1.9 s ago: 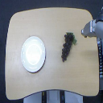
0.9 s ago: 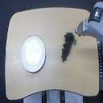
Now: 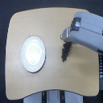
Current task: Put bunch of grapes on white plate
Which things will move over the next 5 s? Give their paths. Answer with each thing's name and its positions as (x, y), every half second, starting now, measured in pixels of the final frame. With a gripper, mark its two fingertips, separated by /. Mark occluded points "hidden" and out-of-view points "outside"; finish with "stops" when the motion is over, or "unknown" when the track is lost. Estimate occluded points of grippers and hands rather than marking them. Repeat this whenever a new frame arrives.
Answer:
bunch of dark grapes: (68, 45) (68, 45) (68, 46) (68, 46) (67, 46) (66, 46) (66, 45) (67, 43) (67, 42) (62, 40) (55, 41)
grey robot gripper: (65, 41)/(78, 41) (63, 42)/(75, 42) (62, 40)/(74, 41) (63, 43)/(74, 44) (63, 44)/(72, 44) (62, 44)/(70, 44) (64, 42)/(69, 42) (65, 40)/(70, 40) (64, 39)/(69, 39) (60, 36)/(65, 37) (52, 37)/(57, 38)

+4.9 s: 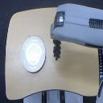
bunch of dark grapes: (57, 40) (45, 45) (38, 48) (32, 52) (34, 53) (34, 52) stops
grey robot gripper: (54, 37)/(60, 37) (42, 41)/(47, 41) (35, 45)/(40, 45) (30, 49)/(35, 49) (32, 50)/(36, 50) (32, 50)/(37, 50) (31, 50)/(38, 50) (30, 49)/(39, 49) (28, 49)/(40, 49) (27, 47)/(40, 47) (27, 43)/(41, 43)

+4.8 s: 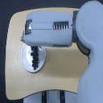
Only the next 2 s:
grey robot gripper: (26, 43)/(39, 43) (30, 42)/(45, 42) (34, 40)/(50, 41) (56, 40)/(72, 40) (74, 31)/(91, 32)

